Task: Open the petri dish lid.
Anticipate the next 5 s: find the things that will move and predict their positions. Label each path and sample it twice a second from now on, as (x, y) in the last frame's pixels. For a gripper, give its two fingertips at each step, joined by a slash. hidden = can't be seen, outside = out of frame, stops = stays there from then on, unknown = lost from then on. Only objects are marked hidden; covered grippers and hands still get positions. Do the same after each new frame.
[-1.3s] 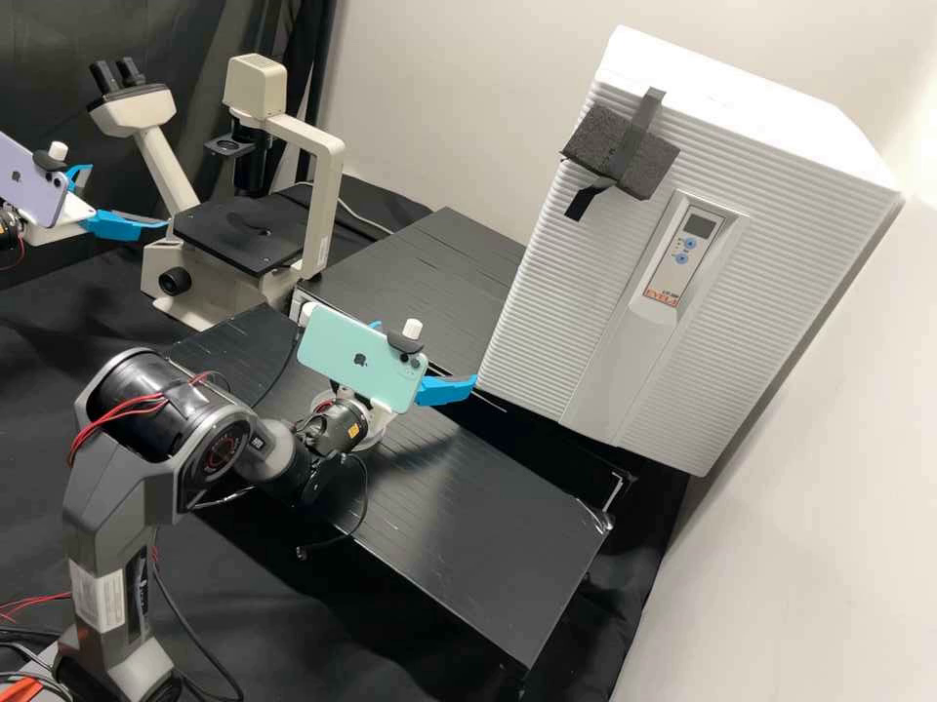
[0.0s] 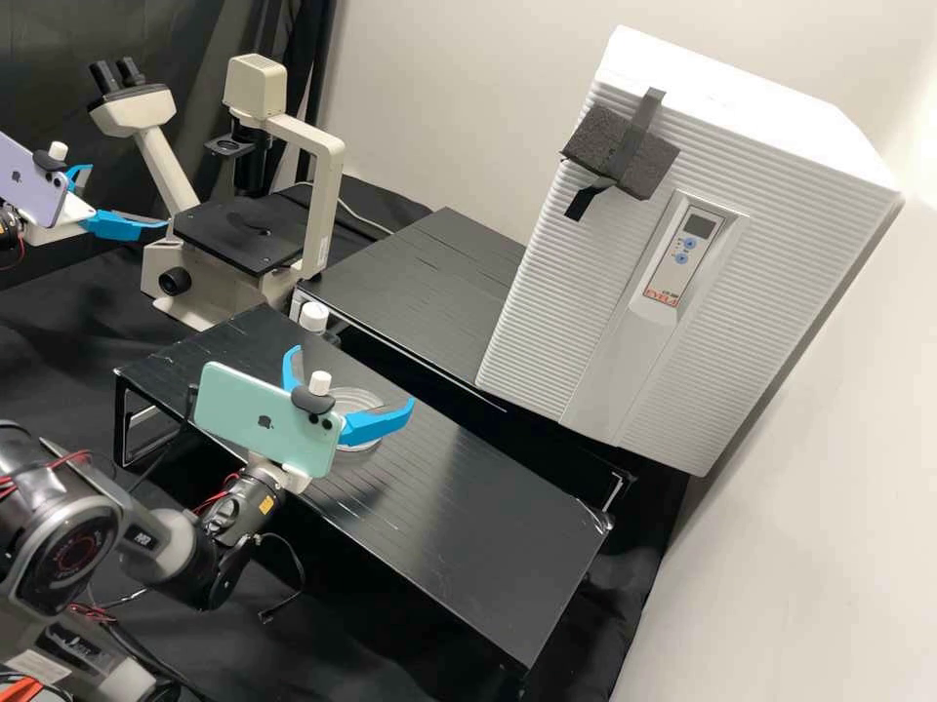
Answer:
clear petri dish lid: (348, 414) (348, 414) (348, 414) (348, 414) (348, 414) (348, 414) (348, 414) (348, 413) (347, 412) (346, 411) (380, 429)
robot's right gripper: (401, 412)/(286, 359) (380, 405)/(263, 362) (383, 408)/(267, 364) (386, 414)/(272, 369) (388, 427)/(277, 383) (397, 433)/(288, 387) (409, 448)/(305, 387) (385, 424)/(308, 385) stops

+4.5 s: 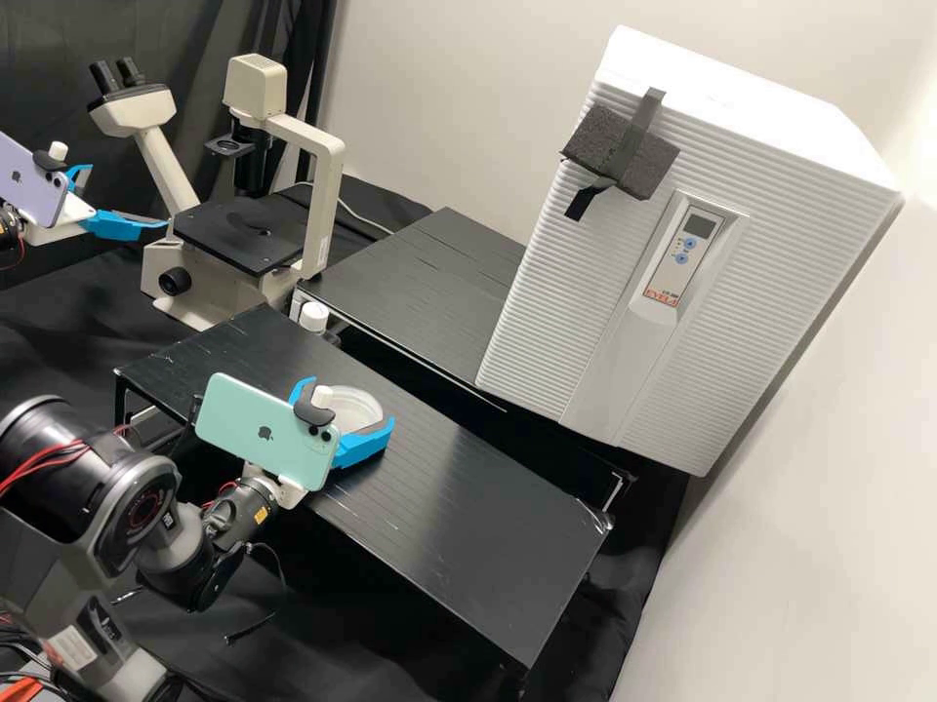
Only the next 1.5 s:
clear petri dish lid: (346, 411) (380, 429) (413, 448) (441, 462)
robot's right gripper: (385, 426)/(309, 386) (387, 427)/(311, 386) (425, 429)/(353, 368) (467, 502)/(412, 427)

